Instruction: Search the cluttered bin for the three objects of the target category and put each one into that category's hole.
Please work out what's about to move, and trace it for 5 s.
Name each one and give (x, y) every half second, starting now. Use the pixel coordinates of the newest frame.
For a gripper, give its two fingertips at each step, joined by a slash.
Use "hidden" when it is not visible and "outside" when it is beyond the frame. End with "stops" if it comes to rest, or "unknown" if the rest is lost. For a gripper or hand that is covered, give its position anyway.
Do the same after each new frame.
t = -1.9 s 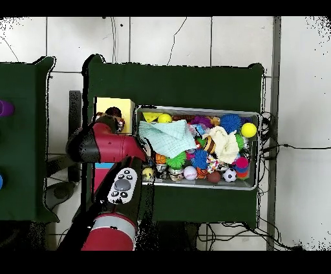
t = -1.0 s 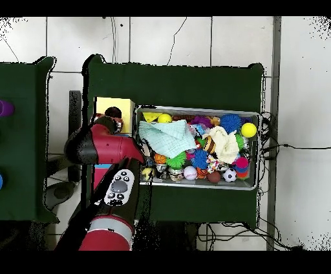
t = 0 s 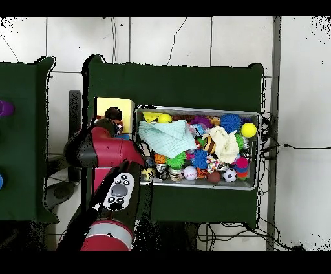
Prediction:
gripper: (116, 115)/(116, 115) (116, 119)/(116, 119) (114, 122)/(114, 122) (119, 128)/(119, 128) (133, 131)/(133, 131) (144, 130)/(144, 130) (160, 130)/(160, 130) (185, 126)/(185, 126) (200, 127)/(200, 127) (198, 130)/(198, 130) (198, 131)/(198, 131)

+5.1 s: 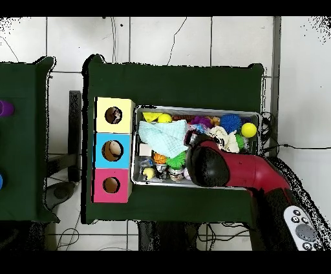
gripper: (203, 130)/(203, 130) (216, 132)/(216, 132) (214, 133)/(214, 133) (208, 138)/(208, 138) (208, 144)/(208, 144) (214, 143)/(214, 143) (211, 146)/(211, 146) (206, 149)/(206, 149) (211, 154)/(211, 154) (217, 157)/(217, 157) (219, 161)/(219, 161)

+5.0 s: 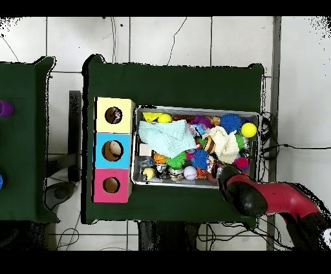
multicoloured patterned packet: (213, 163) (213, 163) (213, 163) (213, 163) (212, 163) (206, 163) (200, 164) (200, 164) (200, 164) (206, 161) (208, 161)
gripper: (219, 161)/(219, 161) (220, 164)/(220, 164) (216, 164)/(225, 165) (215, 163)/(224, 163) (208, 167)/(217, 167) (196, 168)/(205, 167) (182, 170)/(191, 168) (180, 170)/(189, 169) (183, 171)/(192, 170) (188, 167)/(197, 167) (193, 165)/(202, 165)

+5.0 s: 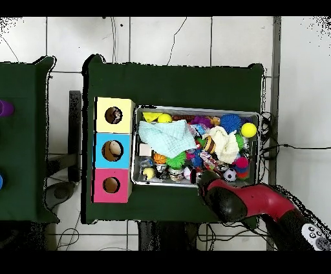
gripper: (193, 165)/(202, 165) (192, 164)/(201, 164) (193, 164)/(202, 164) (196, 161)/(206, 161) (200, 159)/(209, 159) (200, 158)/(209, 158) (200, 157)/(209, 157) (202, 155)/(211, 156) (205, 151)/(214, 152) (205, 148)/(214, 149) (203, 150)/(212, 151)

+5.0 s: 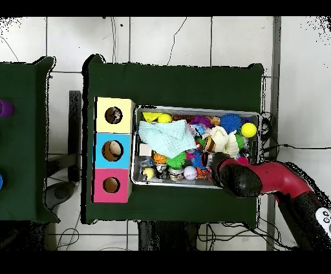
blue spiky ball with eyes: (200, 158) (200, 158) (200, 158) (200, 158) (200, 157) (197, 144) (185, 135) (185, 137) (186, 139) stops
gripper: (203, 150)/(212, 151) (203, 154)/(211, 154) (203, 156)/(210, 156) (207, 154)/(207, 154) (206, 152)/(206, 152) (198, 139)/(198, 139) (188, 133)/(188, 133) (189, 137)/(189, 137) (192, 139)/(192, 139) (189, 142)/(189, 142) (188, 141)/(189, 141)

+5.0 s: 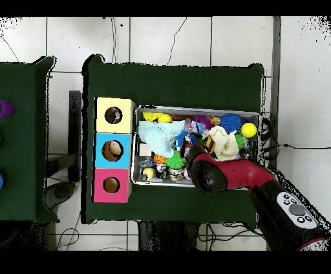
blue spiky ball with eyes: (185, 141) (184, 139) (184, 139) (186, 140) (189, 141) (190, 142) stops
gripper: (189, 141)/(190, 141) (188, 138)/(197, 138) (187, 138)/(196, 139) (191, 138)/(200, 139) (202, 138)/(211, 140) (202, 138)/(211, 140) (202, 138)/(211, 140) (200, 142)/(209, 144) (200, 148)/(209, 150) (201, 151)/(210, 152) (196, 152)/(205, 154)

